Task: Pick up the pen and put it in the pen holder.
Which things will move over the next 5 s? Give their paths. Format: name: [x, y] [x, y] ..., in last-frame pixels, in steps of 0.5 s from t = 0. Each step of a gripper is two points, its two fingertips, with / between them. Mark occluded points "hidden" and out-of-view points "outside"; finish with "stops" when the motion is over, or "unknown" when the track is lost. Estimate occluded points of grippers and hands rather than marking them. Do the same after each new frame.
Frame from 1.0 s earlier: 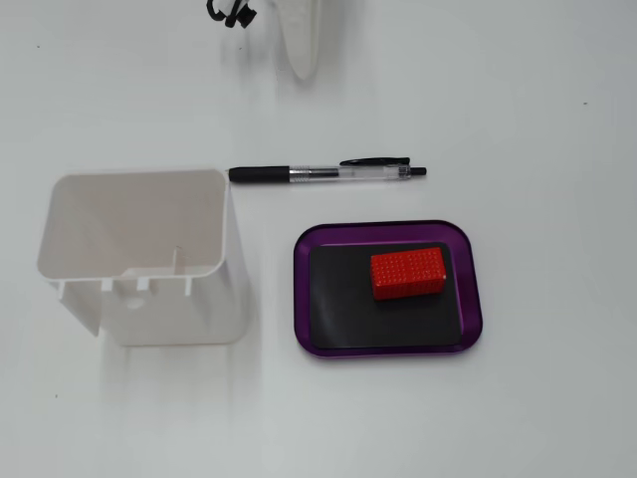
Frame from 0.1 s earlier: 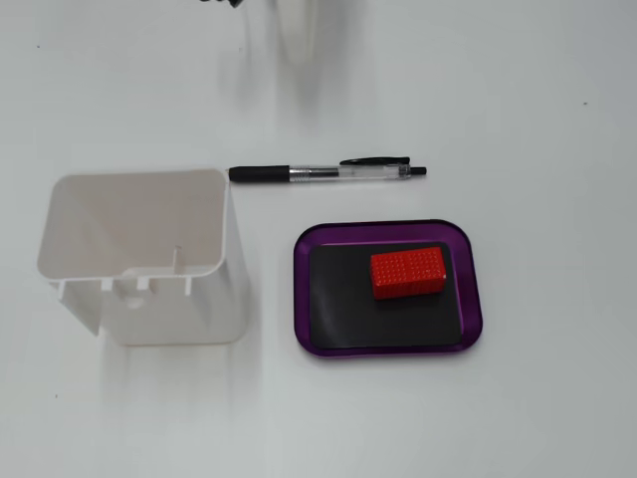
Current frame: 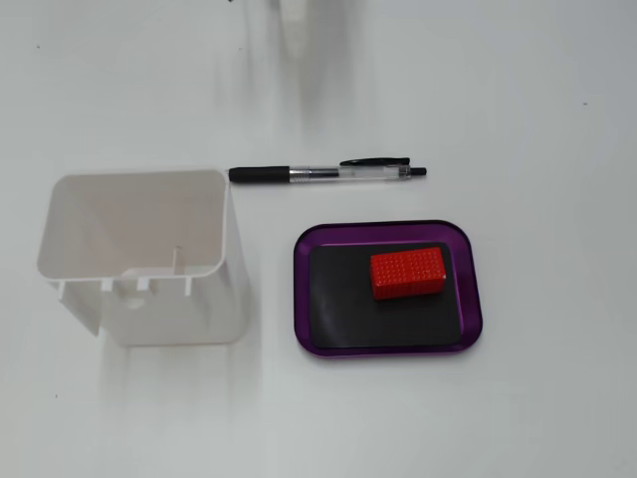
black and clear pen: [323, 173] [323, 173] [323, 173] [324, 172] [325, 169] [323, 129] [256, 4] [240, 83] [225, 163] [209, 242] [211, 259]
white robot gripper: [295, 55]/[301, 52] [304, 96]/[305, 64] [352, 183]/[351, 149] [351, 192]/[348, 160] [336, 181]/[335, 164] [335, 138]/[334, 124] [260, 7]/[267, 1] [237, 89]/[250, 83] [213, 170]/[233, 164] [190, 252]/[216, 246] [187, 253]/[224, 243]

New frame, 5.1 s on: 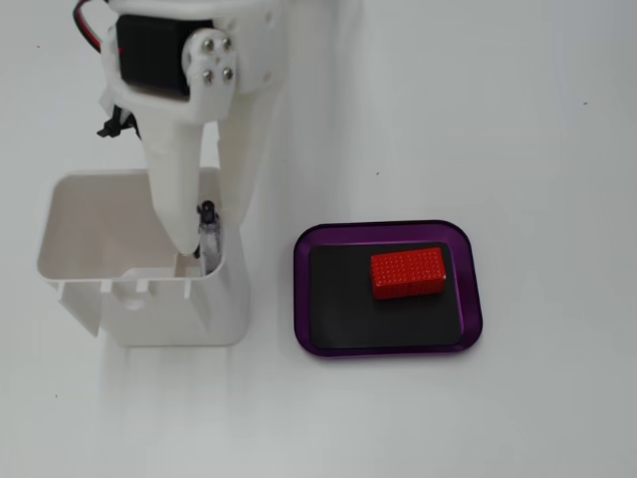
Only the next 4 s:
white robot gripper: [186, 253]/[226, 242] outside outside [280, 71]/[290, 64] [288, 89]/[298, 81] [292, 83]/[301, 76] [296, 79]/[304, 72] stops

